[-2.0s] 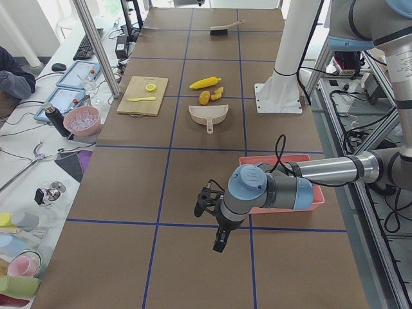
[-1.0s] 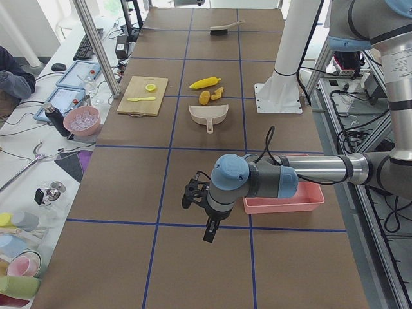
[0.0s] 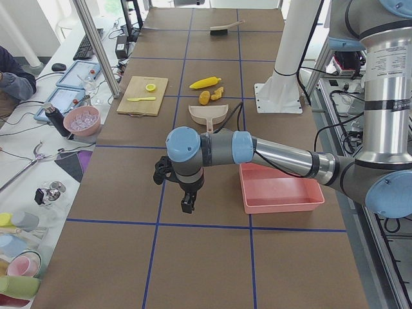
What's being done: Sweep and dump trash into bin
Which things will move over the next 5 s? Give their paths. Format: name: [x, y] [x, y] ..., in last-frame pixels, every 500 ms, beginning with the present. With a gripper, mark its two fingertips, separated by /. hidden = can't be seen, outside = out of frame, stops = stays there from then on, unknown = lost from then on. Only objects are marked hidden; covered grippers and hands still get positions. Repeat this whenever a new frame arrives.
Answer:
robot's left gripper: [192, 208]/[199, 185] [173, 182]/[187, 164] [161, 149]/[179, 139] [169, 119]/[187, 116] [187, 100]/[204, 100] [194, 106]/[211, 107] [198, 122]/[215, 122] stops
robot's right gripper: [199, 8]/[201, 3] [198, 12]/[199, 8] [214, 21]/[214, 17] [227, 24]/[226, 19] [232, 25]/[231, 20] [233, 25]/[231, 20] [234, 25]/[231, 20] [236, 27]/[233, 22] [238, 29]/[236, 24] [239, 30]/[236, 26] [237, 31]/[236, 28]

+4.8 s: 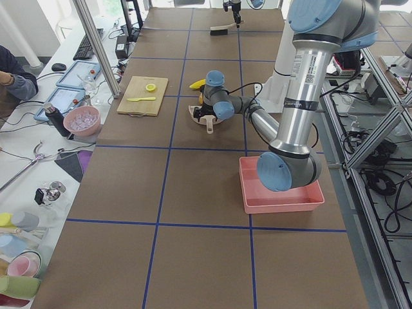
hand brush with black bristles: [224, 28] [221, 29] [218, 29] [210, 35] [202, 41] [196, 49] [205, 58] [212, 68] [213, 75] [213, 82] [214, 89]
yellow corn cob: [205, 82] [205, 82] [205, 82] [205, 82] [205, 82] [205, 82] [205, 82] [205, 83] [204, 87] [203, 90] [203, 95]
robot's left gripper: [199, 121]/[215, 121] [200, 126]/[216, 125] [201, 126]/[216, 126] [201, 126]/[217, 125] [201, 126]/[217, 125] [201, 127]/[217, 126] [202, 130]/[218, 129] [203, 128]/[219, 128] stops
robot's right gripper: [238, 31]/[236, 27] [237, 31]/[236, 29] [232, 31]/[232, 30] [220, 32]/[219, 30] [212, 39]/[211, 37] [212, 50]/[211, 48] [220, 61]/[219, 59] [229, 70]/[229, 67] [232, 77]/[232, 75] [230, 84]/[230, 82] [230, 92]/[230, 90]

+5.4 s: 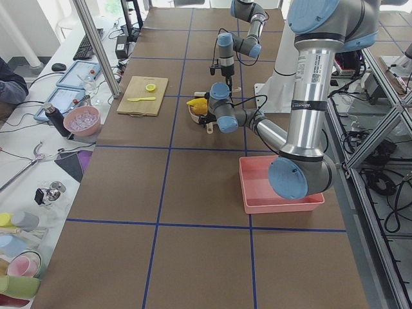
beige dustpan: [209, 115] [208, 116] [207, 117] [206, 117] [206, 117] [206, 117] [206, 117] [206, 116] [206, 115] [206, 120] [205, 127]
hand brush with black bristles: [214, 95] [214, 95] [214, 95] [214, 94] [207, 80] [200, 65] [197, 53] [197, 43] [198, 34] [201, 33] [205, 34]
yellow corn cob: [202, 102] [202, 105] [202, 107] [202, 110] [202, 110] [202, 110] [202, 109] [202, 108] [202, 107] [201, 113] [199, 121]
yellow-brown toy potato: [200, 109] [200, 111] [200, 113] [200, 115] [200, 115] [200, 116] [200, 115] [200, 114] [200, 113] [200, 121] [200, 130]
robot's left gripper: [205, 126]/[220, 125] [204, 126]/[220, 125] [204, 125]/[220, 124] [205, 127]/[220, 125] [207, 128]/[219, 126] [211, 128]/[218, 126] [214, 127]/[216, 127] [215, 126]/[215, 126] [215, 124]/[215, 124] [216, 125]/[216, 125] [222, 137]/[222, 137]
robot's right gripper: [230, 97]/[230, 96] [231, 101]/[230, 99] [233, 102]/[233, 101] [233, 97]/[232, 96] [231, 84]/[230, 84] [219, 66]/[219, 66] [209, 53]/[209, 52] [206, 41]/[206, 39] [212, 37]/[211, 35] [219, 35]/[219, 33] [222, 35]/[222, 33]

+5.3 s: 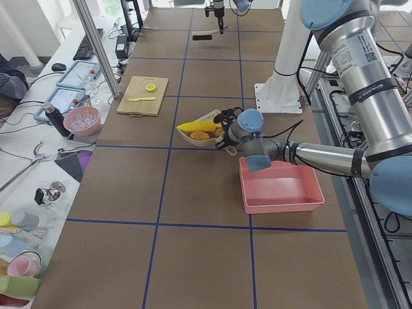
beige dustpan: [205, 131] [219, 150] [235, 166] [261, 169] [275, 179] [284, 187] [284, 192] [284, 197] [285, 200] [285, 202] [276, 191]
hand brush with black bristles: [207, 34] [207, 35] [207, 36] [213, 35] [218, 32] [222, 31] stops
yellow corn cob: [198, 126] [211, 147] [225, 166] [252, 169] [267, 175] [276, 180] [277, 184] [278, 187] [278, 183] [276, 175] [276, 173]
yellow-brown toy potato: [200, 136] [214, 158] [230, 178] [256, 181] [268, 186] [276, 190] [276, 193] [276, 196] [272, 193] [267, 186] [265, 185]
toy ginger root: [218, 127] [230, 143] [245, 158] [272, 162] [288, 173] [299, 181] [300, 185] [302, 189] [296, 190] [286, 188] [282, 189]
robot's left gripper: [223, 146]/[223, 146] [232, 165]/[232, 165] [264, 181]/[264, 181] [289, 188]/[289, 188] [304, 199]/[304, 199] [309, 205]/[309, 205] [310, 211]/[310, 211] [310, 214]/[310, 214] [308, 214]/[308, 214] [307, 213]/[307, 213] [305, 209]/[305, 209]
robot's right gripper: [222, 37]/[222, 35] [221, 38]/[221, 36] [222, 39]/[221, 37] [228, 37]/[227, 35] [234, 33]/[234, 31] [236, 33]/[235, 32] [236, 34]/[236, 33] [236, 35]/[236, 33] [236, 36]/[235, 33] [235, 36]/[234, 31] [231, 34]/[230, 29]

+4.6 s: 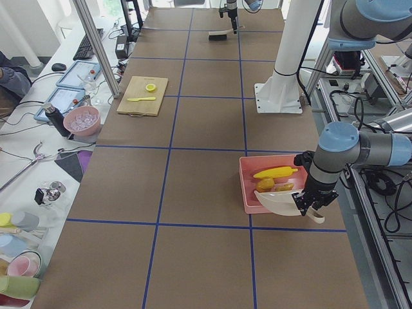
beige dustpan: [285, 202] [273, 187] [261, 172] [249, 159] [234, 148] [218, 137] [207, 125] [199, 112] [200, 111] [203, 110] [205, 109]
robot's left gripper: [307, 213]/[307, 213] [304, 206]/[304, 206] [294, 189]/[294, 189] [265, 173]/[265, 173] [239, 158]/[239, 158] [228, 149]/[228, 149] [215, 137]/[215, 137] [201, 126]/[201, 126] [203, 124]/[203, 124] [203, 118]/[203, 118] [200, 117]/[209, 117]
robot's right gripper: [235, 36]/[234, 31] [229, 33]/[228, 28] [222, 25]/[220, 20] [210, 20]/[209, 15] [199, 17]/[199, 11] [199, 14]/[198, 7] [201, 10]/[200, 4] [203, 10]/[203, 5] [204, 11]/[204, 6] [204, 12]/[204, 7] [208, 13]/[208, 7]

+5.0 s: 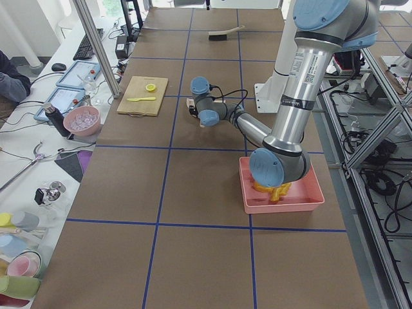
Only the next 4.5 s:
robot's left gripper: [199, 116]/[209, 117] [188, 115]/[205, 115] [177, 137]/[195, 134] [177, 179]/[188, 163] [199, 214]/[199, 193] [205, 222]/[204, 201] [202, 224]/[202, 202] stops

